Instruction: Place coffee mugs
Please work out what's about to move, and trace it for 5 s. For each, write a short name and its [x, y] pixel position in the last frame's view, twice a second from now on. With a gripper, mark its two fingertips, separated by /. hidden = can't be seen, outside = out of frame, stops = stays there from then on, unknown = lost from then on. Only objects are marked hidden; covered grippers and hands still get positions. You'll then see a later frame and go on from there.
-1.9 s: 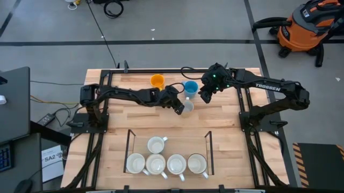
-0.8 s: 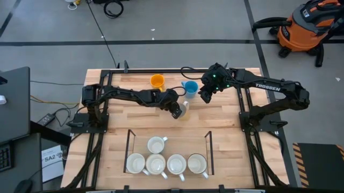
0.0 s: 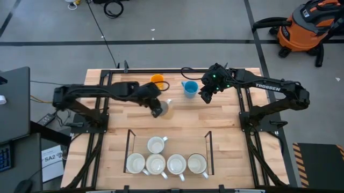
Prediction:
cream white mug: [162, 108] [153, 119] [143, 129] [140, 136] [141, 140] [140, 143] stops
robot's left gripper: [160, 105]/[161, 105] [142, 117]/[143, 118] [136, 125]/[137, 126] [136, 130]/[137, 131] [138, 133]/[138, 134] [136, 134]/[137, 136] [136, 135]/[137, 137] [135, 134]/[138, 139] [141, 132]/[143, 137] [153, 102]/[155, 107] [157, 79]/[159, 84]

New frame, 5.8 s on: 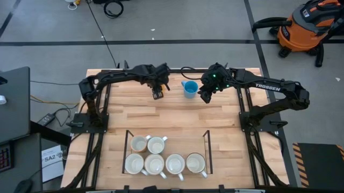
yellow mug: [157, 83] [157, 83] [156, 85] [156, 88] [156, 91] [157, 94] [158, 95] [158, 96] [158, 96] [159, 96] [161, 97]
robot's left gripper: [158, 84]/[159, 89] [157, 85]/[158, 89] [157, 87]/[157, 88] [160, 94]/[162, 94] [162, 96]/[164, 97] [161, 95]/[165, 96] [162, 97]/[166, 99] [163, 88]/[165, 92] [160, 83]/[161, 88] [159, 84]/[160, 89] [159, 87]/[160, 90]

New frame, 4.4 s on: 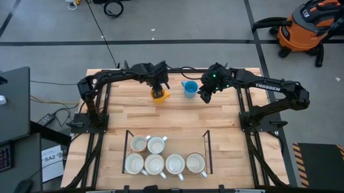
yellow mug: [159, 96] [161, 97] [163, 99] [166, 106] [167, 112] [167, 113] [167, 113] [167, 113] [167, 113] [171, 114] [176, 115]
robot's left gripper: [159, 83]/[160, 88] [158, 87]/[160, 91] [158, 93]/[159, 94] [160, 102]/[161, 103] [162, 109]/[163, 110] [161, 108]/[163, 110] [160, 105]/[163, 108] [167, 102]/[168, 106] [168, 103]/[169, 107] [170, 107]/[170, 107] [175, 108]/[175, 109]

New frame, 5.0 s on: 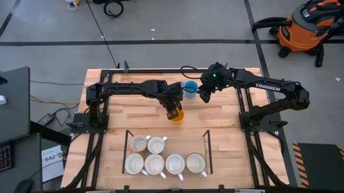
yellow mug: [176, 115] [182, 128] [178, 141] [177, 144] stops
robot's left gripper: [175, 108]/[175, 109] [181, 118]/[181, 119] [179, 131]/[179, 132] [177, 136]/[177, 136] [176, 137]/[176, 138] [176, 136]/[176, 138] [177, 134]/[177, 140] [178, 128]/[178, 135] [179, 126]/[179, 132] [179, 126]/[179, 132] [179, 110]/[181, 115]
robot's right gripper: [196, 92]/[198, 89] [196, 92]/[198, 89] [196, 92]/[198, 89] [196, 93]/[198, 90] [196, 93]/[198, 90] [196, 92]/[198, 89] [196, 84]/[198, 81] [199, 78]/[202, 75] [195, 84]/[198, 81] [195, 88]/[198, 86] [197, 92]/[197, 92]

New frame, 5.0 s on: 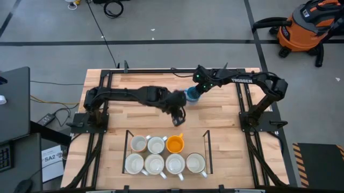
blue mug: [192, 95] [190, 103] [189, 109] stops
robot's left gripper: [179, 110]/[181, 115] [175, 94]/[180, 97] [175, 93]/[179, 97] [176, 96]/[180, 99] [175, 99]/[178, 103] [164, 104]/[167, 110] [161, 119]/[161, 125] [169, 119]/[170, 125] stops
robot's right gripper: [197, 92]/[197, 92] [194, 98]/[195, 97] [192, 107]/[193, 106] [192, 108]/[193, 107] [191, 104]/[193, 102] [186, 102]/[187, 98] [184, 104]/[184, 101] [184, 105]/[183, 101] [183, 106]/[183, 102] [183, 107]/[182, 104] [185, 106]/[185, 105]

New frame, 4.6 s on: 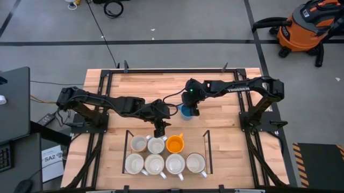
robot's right gripper: [183, 107]/[183, 104] [186, 105]/[186, 105] [194, 103]/[195, 103] [195, 107]/[195, 107] [193, 109]/[196, 107] [193, 106]/[196, 104] [188, 100]/[190, 97] [190, 105]/[191, 102] [190, 104]/[191, 103] [191, 104]/[191, 104] [190, 109]/[190, 109]

